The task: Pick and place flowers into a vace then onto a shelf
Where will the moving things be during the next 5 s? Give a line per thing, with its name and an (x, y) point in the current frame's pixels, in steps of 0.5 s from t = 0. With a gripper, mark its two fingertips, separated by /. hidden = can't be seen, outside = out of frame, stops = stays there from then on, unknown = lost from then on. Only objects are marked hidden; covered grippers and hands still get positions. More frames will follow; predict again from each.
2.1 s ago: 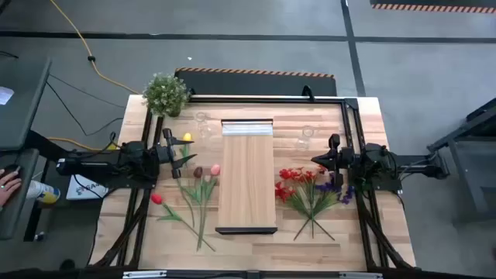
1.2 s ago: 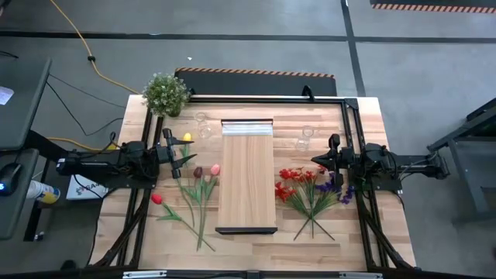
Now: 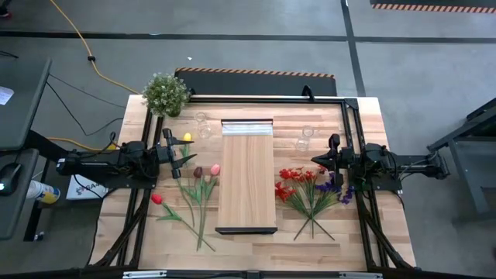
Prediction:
robot's left gripper: (194, 143)/(197, 157) (194, 143)/(197, 157) (194, 141)/(197, 155) (193, 142)/(196, 156) (157, 128)/(157, 144) (136, 121)/(131, 137) (122, 118)/(116, 134) (124, 110)/(119, 124) (135, 93)/(131, 104) (157, 98)/(157, 102) (167, 127)/(177, 130)
robot's right gripper: (312, 159)/(312, 159) (312, 155)/(312, 155) (314, 145)/(314, 145) (315, 144)/(315, 144) (332, 141)/(332, 141) (354, 138)/(354, 137) (373, 133)/(373, 133) (387, 135)/(387, 135) (388, 118)/(388, 118) (372, 87)/(372, 87) (352, 82)/(352, 82)

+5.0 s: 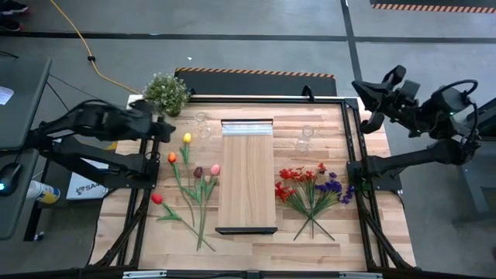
robot's left gripper: (167, 127)/(177, 130) (178, 139)/(189, 144) (181, 145)/(193, 150) (182, 154)/(193, 158) (181, 163)/(192, 165) (182, 161)/(194, 162) (182, 162)/(194, 164) (181, 160)/(191, 162) (185, 159)/(187, 159) stops
robot's right gripper: (352, 82)/(352, 82) (352, 83)/(352, 83) (350, 86)/(350, 86) (349, 87)/(349, 87) (349, 87)/(349, 87) (348, 89)/(348, 89) (347, 90)/(347, 90) stops

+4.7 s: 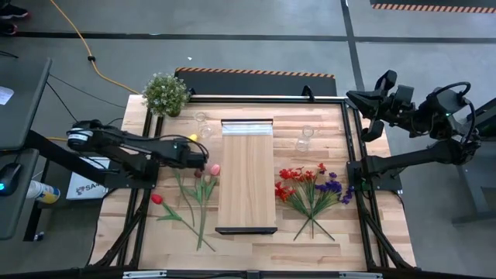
yellow tulip: (190, 160) (187, 156) (187, 134) (181, 103) (182, 77) (189, 68) (195, 74) (195, 79) (196, 80) (201, 81) (203, 85)
robot's left gripper: (185, 160)/(186, 160) (183, 157)/(185, 157) (187, 132)/(188, 132) (178, 92)/(180, 92) (184, 70)/(185, 71) (185, 54)/(186, 55) (195, 71)/(196, 72) (196, 73)/(197, 74) (197, 73)/(198, 74) (203, 75)/(204, 75) (204, 82)/(206, 83)
robot's right gripper: (347, 93)/(347, 93) (347, 93)/(347, 93) (347, 93)/(347, 93) (346, 93)/(346, 93) (343, 94)/(343, 94) (341, 95)/(341, 95) (342, 93)/(342, 93) (342, 93)/(342, 93) (340, 94)/(340, 94) (335, 95)/(335, 95) (335, 95)/(335, 95)

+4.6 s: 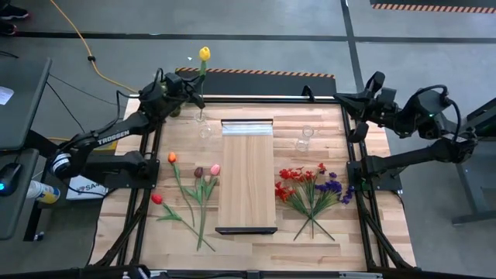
yellow tulip: (202, 81) (204, 86) (205, 91) (206, 96) (205, 98) (201, 101) (201, 103) (201, 105) (201, 107) (201, 111) (201, 112)
robot's left gripper: (204, 76)/(205, 77) (205, 82)/(206, 84) (206, 87)/(208, 88) (207, 89)/(209, 91) (205, 92)/(207, 94) (201, 99)/(204, 100) (202, 102)/(204, 103) (202, 105)/(204, 106) (201, 105)/(203, 106) (201, 108)/(205, 110) (200, 109)/(204, 114)

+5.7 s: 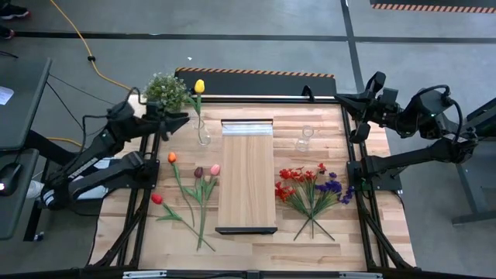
robot's left gripper: (188, 115)/(189, 120) (179, 129)/(175, 132) (176, 127)/(170, 130) (178, 114)/(172, 116) (203, 133)/(201, 131) (202, 157)/(207, 158) (170, 174)/(181, 175) (169, 176)/(180, 177) (169, 179)/(179, 178) (172, 178)/(182, 176) (171, 176)/(181, 173)

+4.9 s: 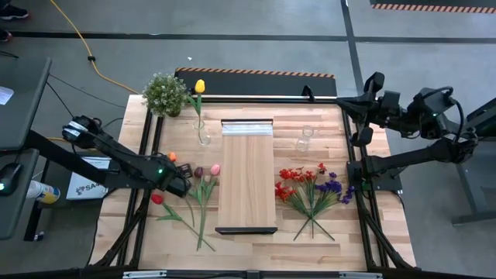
orange tulip: (182, 188) (182, 188) (180, 183) (177, 176) (181, 163) (186, 135) (181, 111) (177, 102) (180, 98) (183, 94) (184, 97)
robot's left gripper: (171, 176)/(181, 173) (171, 175)/(180, 173) (175, 171)/(176, 170) (175, 167)/(177, 167) (180, 150)/(182, 149) (186, 120)/(188, 121) (178, 99)/(180, 99) (174, 89)/(176, 89) (170, 77)/(172, 77) (178, 80)/(180, 80) (180, 86)/(182, 86)
robot's right gripper: (335, 100)/(335, 100) (335, 100)/(335, 100) (335, 100)/(335, 100) (335, 100)/(335, 100) (333, 102)/(333, 102) (333, 103)/(333, 103) (334, 101)/(334, 101) (337, 91)/(337, 91) stops

